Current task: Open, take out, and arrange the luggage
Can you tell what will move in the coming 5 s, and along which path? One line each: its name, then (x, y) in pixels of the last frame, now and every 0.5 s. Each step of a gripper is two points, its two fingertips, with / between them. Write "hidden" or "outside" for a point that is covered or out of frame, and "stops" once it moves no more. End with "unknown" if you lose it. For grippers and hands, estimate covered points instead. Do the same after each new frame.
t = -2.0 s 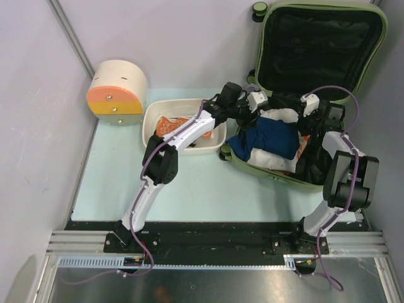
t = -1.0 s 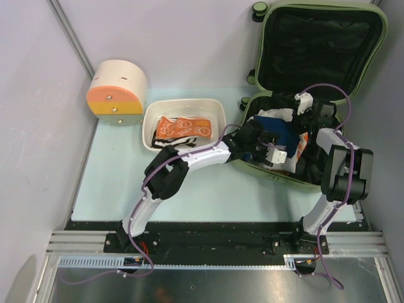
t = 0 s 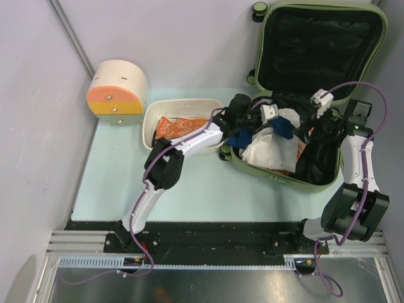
dark blue cloth: (261, 131) (259, 129) (259, 128) (249, 121) (223, 102) (193, 82) (181, 97) (178, 113) (191, 131) stops
robot's left gripper: (273, 124)/(273, 124) (271, 125)/(272, 126) (266, 116)/(270, 131) (274, 108)/(279, 124) (263, 102)/(263, 103) (203, 61)/(203, 61) (188, 70)/(188, 70) (191, 92)/(191, 92) (204, 122)/(206, 137) (200, 106)/(206, 123) (213, 109)/(220, 126)
robot's right gripper: (292, 131)/(307, 117) (274, 144)/(283, 131) (288, 123)/(288, 123) (282, 117)/(282, 117) (276, 112)/(294, 94) (280, 104)/(301, 88) (278, 108)/(298, 93) (277, 112)/(297, 97) (277, 120)/(296, 105) (283, 138)/(299, 132) (290, 157)/(302, 161)

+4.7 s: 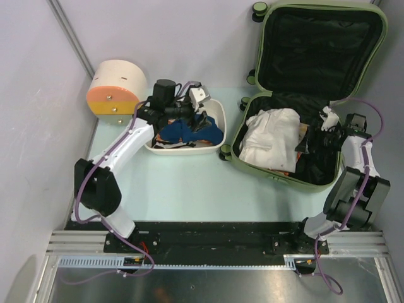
white cloth: (271, 140) (271, 139) (270, 137) (269, 131) (270, 127) (271, 126) (273, 129) (275, 132) (274, 129) (271, 127) (270, 126)
robot's left gripper: (204, 107)/(212, 124) (216, 107)/(223, 123) (219, 106)/(226, 122) (258, 120)/(262, 139) (253, 128)/(259, 140) (252, 131)/(252, 131) (253, 147)/(253, 147) (261, 127)/(261, 127) (254, 103)/(257, 117) (230, 87)/(241, 104) (238, 97)/(246, 115)
robot's right gripper: (295, 149)/(309, 150) (287, 163)/(296, 167) (288, 161)/(288, 161) (290, 133)/(290, 133) (293, 125)/(293, 125) (298, 127)/(298, 127) (299, 151)/(299, 151) (302, 139)/(302, 139) (309, 121)/(314, 132) (293, 115)/(307, 116) (291, 125)/(302, 128)

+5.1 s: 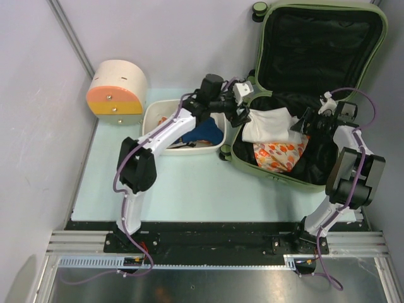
white cloth: (270, 126) (270, 126) (271, 124) (270, 122) (233, 102) (190, 95) (188, 119) (187, 121) (187, 122) (187, 125) (187, 125)
robot's left gripper: (243, 102)/(251, 120) (266, 126)/(270, 144) (274, 121)/(278, 139) (277, 121)/(277, 121) (237, 80)/(237, 80) (182, 82)/(182, 82) (196, 121)/(198, 127) (189, 119)/(198, 132) (174, 118)/(178, 121) (169, 112)/(182, 122) (167, 96)/(183, 106)
robot's right gripper: (292, 128)/(301, 132) (294, 135)/(294, 135) (295, 125)/(295, 125) (291, 109)/(294, 111) (304, 89)/(310, 92) (295, 93)/(302, 95) (292, 98)/(299, 100) (291, 103)/(299, 105) (290, 110)/(299, 111) (303, 137)/(315, 144) (297, 141)/(307, 149)

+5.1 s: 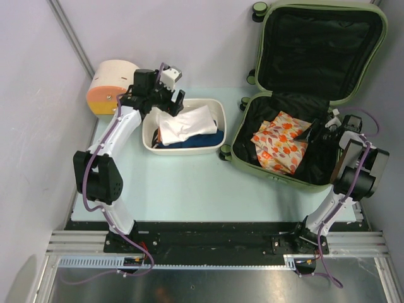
orange floral cloth: (282, 143) (273, 135) (265, 128) (252, 123) (234, 129) (234, 140) (234, 140) (233, 140) stops
robot's left gripper: (167, 96)/(183, 107) (206, 96)/(218, 112) (247, 106)/(259, 119) (219, 108)/(231, 113) (195, 102)/(208, 104) (202, 122)/(213, 114) (201, 131)/(211, 123) (201, 137)/(212, 128) (200, 138)/(211, 129) (200, 143)/(213, 135) (215, 133)/(215, 133)
robot's right gripper: (295, 139)/(303, 146) (296, 127)/(296, 127) (276, 106)/(276, 106) (244, 113)/(244, 113) (223, 131)/(223, 131) (217, 150)/(219, 143) (229, 145)/(236, 132) (228, 148)/(235, 135) (222, 145)/(222, 145) (217, 152)/(217, 152) (216, 152)/(216, 151)

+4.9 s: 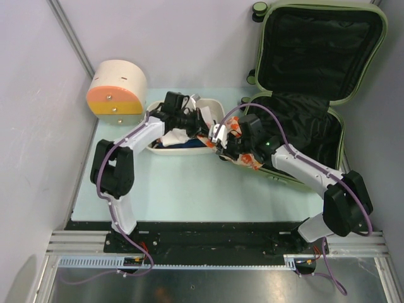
orange floral cloth: (232, 141) (220, 122) (200, 116) (198, 116) (197, 116) (198, 116) (205, 116) (216, 130) (215, 131) (216, 130) (225, 127)
robot's left gripper: (214, 137)/(214, 137) (197, 99)/(197, 99) (165, 117)/(165, 117) (158, 113)/(158, 113) (156, 115)/(156, 115) (157, 116)/(157, 116) (166, 110)/(166, 110) (159, 129)/(173, 135) (178, 117)/(188, 124) (190, 123)/(190, 123) (226, 123)/(226, 123)
robot's right gripper: (216, 153)/(216, 153) (226, 143)/(236, 129) (229, 140)/(240, 128) (245, 125)/(259, 119) (244, 125)/(257, 125) (245, 122)/(245, 122) (245, 108)/(245, 108) (268, 119)/(268, 119) (268, 118)/(268, 118) (267, 117)/(267, 117) (261, 113)/(261, 113)

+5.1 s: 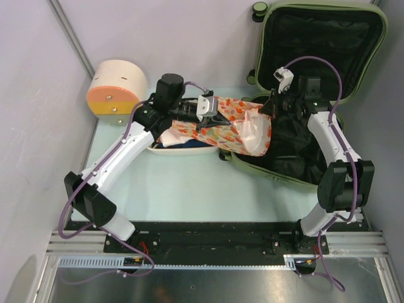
orange floral cloth: (227, 126) (235, 129) (231, 132) (230, 134) (225, 140) (222, 143) (221, 144) (223, 143) (228, 144) (232, 152) (235, 151)
robot's left gripper: (230, 123)/(230, 123) (225, 147)/(225, 147) (228, 159)/(228, 159) (234, 154)/(234, 154) (243, 142)/(243, 142) (245, 130)/(245, 130) (246, 128)/(246, 128) (226, 109)/(226, 129) (197, 130)/(199, 148) (211, 110)/(211, 128) (223, 124)/(223, 124)
robot's right gripper: (260, 110)/(260, 110) (281, 111)/(281, 111) (272, 121)/(278, 126) (272, 121)/(272, 121) (248, 119)/(248, 119) (244, 136)/(246, 132) (239, 140)/(243, 132) (251, 133)/(251, 133) (246, 139)/(246, 139) (249, 145)/(249, 145) (259, 136)/(259, 136)

